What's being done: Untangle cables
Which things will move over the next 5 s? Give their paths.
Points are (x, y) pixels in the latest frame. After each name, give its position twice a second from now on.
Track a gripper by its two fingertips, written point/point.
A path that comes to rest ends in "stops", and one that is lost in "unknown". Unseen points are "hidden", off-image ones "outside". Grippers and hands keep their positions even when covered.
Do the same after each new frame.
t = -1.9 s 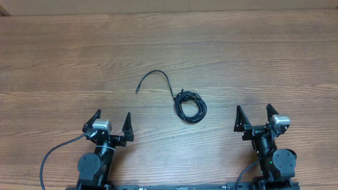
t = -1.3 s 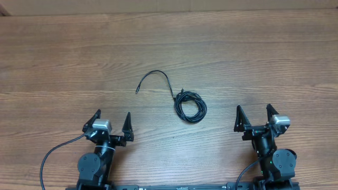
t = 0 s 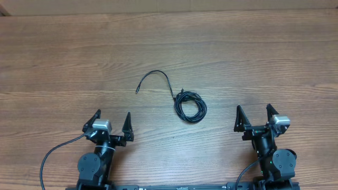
short black cable: (190, 106) (190, 106) (190, 106) (190, 106) (190, 106) (190, 106) (190, 106) (188, 110) (196, 108) (204, 109) (199, 113)
long black cable: (180, 98) (180, 98) (180, 98) (180, 98) (180, 98) (180, 98) (180, 98) (178, 102) (186, 104) (192, 107) (187, 110)
black USB cable: (191, 107) (191, 107) (191, 107) (191, 107) (191, 107) (191, 107) (191, 107) (189, 111) (198, 109) (206, 109) (204, 112)
robot's left gripper: (101, 111)/(128, 113) (101, 111)/(128, 113) (105, 114)/(131, 116) (103, 109)/(130, 110) (99, 99)/(129, 97) (115, 87)/(141, 86) (161, 98)/(178, 103) (174, 105)/(175, 105) (189, 105)/(189, 105) (196, 104)/(196, 104) (192, 107)/(192, 107)
robot's right gripper: (240, 107)/(267, 106) (240, 107)/(267, 106) (236, 109)/(262, 107) (239, 107)/(266, 107) (236, 103)/(263, 106) (234, 103)/(260, 107) (234, 103)/(260, 107) (233, 103)/(259, 107) (218, 109)/(230, 111) (216, 115)/(226, 117) (220, 116)/(220, 116)

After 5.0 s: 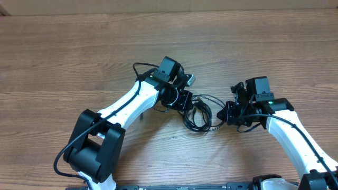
short black cable: (199, 113) (199, 113) (207, 103) (214, 106) (218, 107) (218, 107) (216, 107) (209, 109) (209, 109) (206, 105) (187, 99)
long black cable: (187, 110) (187, 110) (191, 102) (196, 102) (203, 106) (204, 107) (203, 107) (198, 108) (197, 108) (195, 105) (178, 100)
black USB cable: (204, 112) (203, 111) (212, 100) (223, 103) (230, 108) (230, 108) (229, 108) (223, 112) (222, 115) (221, 114) (206, 106)
robot's left gripper: (192, 107)/(192, 107) (181, 107)/(192, 109) (169, 105)/(180, 106) (177, 98)/(187, 100) (188, 107)/(199, 109) (189, 107)/(200, 108) (197, 109)/(198, 109) (193, 104)/(193, 104) (201, 101)/(201, 101) (204, 90)/(204, 90) (176, 90)/(176, 90)
robot's right gripper: (220, 116)/(220, 116) (213, 111)/(213, 111) (217, 78)/(217, 78) (235, 100)/(235, 100) (245, 99)/(263, 104) (242, 101)/(260, 106) (242, 101)/(260, 107) (232, 106)/(249, 111) (216, 113)/(229, 117) (214, 109)/(226, 112) (213, 109)/(225, 112)

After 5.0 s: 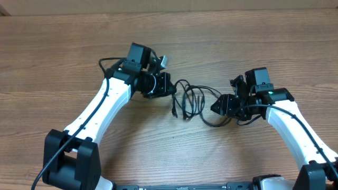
short black cable: (187, 99) (198, 105) (200, 107) (201, 109) stops
long black cable: (178, 100) (188, 105) (191, 108) (192, 109) stops
black USB cable: (206, 106) (210, 110) (212, 113) (212, 113) (212, 113) (212, 115) (212, 117) stops
robot's left gripper: (176, 90)/(176, 90) (193, 98)/(193, 98) (199, 102)/(199, 102) (201, 105)/(201, 105) (202, 106)/(202, 106) (197, 106)/(197, 106) stops
robot's right gripper: (213, 109)/(225, 112) (207, 108)/(218, 110) (206, 107)/(215, 109) (208, 106)/(213, 107) (209, 107)/(210, 107) (210, 112)/(210, 112) (210, 115)/(210, 115) (210, 119)/(211, 119) (209, 114)/(210, 114) (208, 120)/(208, 120) (219, 105)/(222, 105)

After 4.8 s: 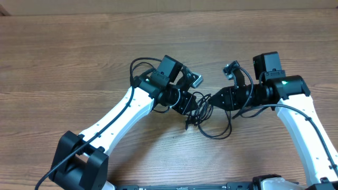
robot's right gripper: (211, 102)/(213, 102) (218, 115)/(222, 115) (214, 119)/(218, 120) (212, 116)/(216, 116) (213, 115)/(217, 115) (212, 119)/(217, 120) (214, 112)/(219, 112) (203, 113)/(204, 113) (205, 117)/(205, 117) (210, 107)/(219, 106) (211, 116)/(215, 115)

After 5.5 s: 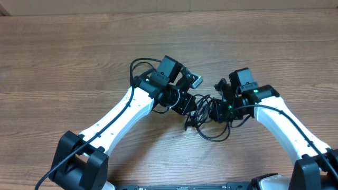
short black cable: (200, 112) (203, 116) (199, 110) (192, 89) (182, 59) (166, 42) (123, 78) (80, 115) (56, 104) (62, 87) (73, 81)
long black cable: (192, 113) (195, 116) (191, 110) (184, 101) (177, 90) (170, 80) stops
black USB cable: (210, 119) (211, 121) (212, 120) (212, 114) (210, 105) (209, 99) stops
robot's left gripper: (196, 108)/(196, 108) (196, 108)/(196, 108) (158, 87)/(166, 87) (189, 105)/(202, 111) (201, 94)/(201, 94) (129, 2)/(129, 2) (105, 55)/(105, 55) (74, 95)/(74, 95) (30, 94)/(30, 94) (16, 83)/(30, 63) (111, 60)/(130, 56)
robot's right gripper: (212, 117)/(212, 117) (211, 84)/(211, 84) (202, 94)/(212, 92) (253, 84)/(275, 94) (262, 84)/(285, 97) stops

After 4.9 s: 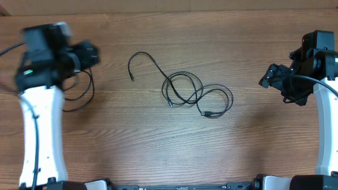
long black cable: (168, 82) (170, 82) (167, 63) (143, 47) (101, 77) (88, 88) (93, 92) (93, 92) (92, 92) (91, 91) (90, 90)
black USB cable: (208, 99) (208, 100) (197, 88) (179, 69) (177, 72) (175, 72) (175, 72) (175, 72) (175, 72) (174, 73) (171, 73)
robot's left gripper: (82, 59)/(101, 50) (173, 90)/(186, 89) (183, 72)/(183, 72) (111, 11)/(111, 11) (4, 40)/(4, 40) (2, 50)/(6, 46) (85, 43)/(101, 39) (143, 88)/(155, 91) (146, 104)/(156, 107) (147, 100)/(148, 100) (107, 62)/(107, 62)
robot's right gripper: (262, 85)/(285, 96) (262, 85)/(285, 96) (262, 85)/(285, 96) (262, 85)/(285, 96) (257, 91)/(280, 102) stops

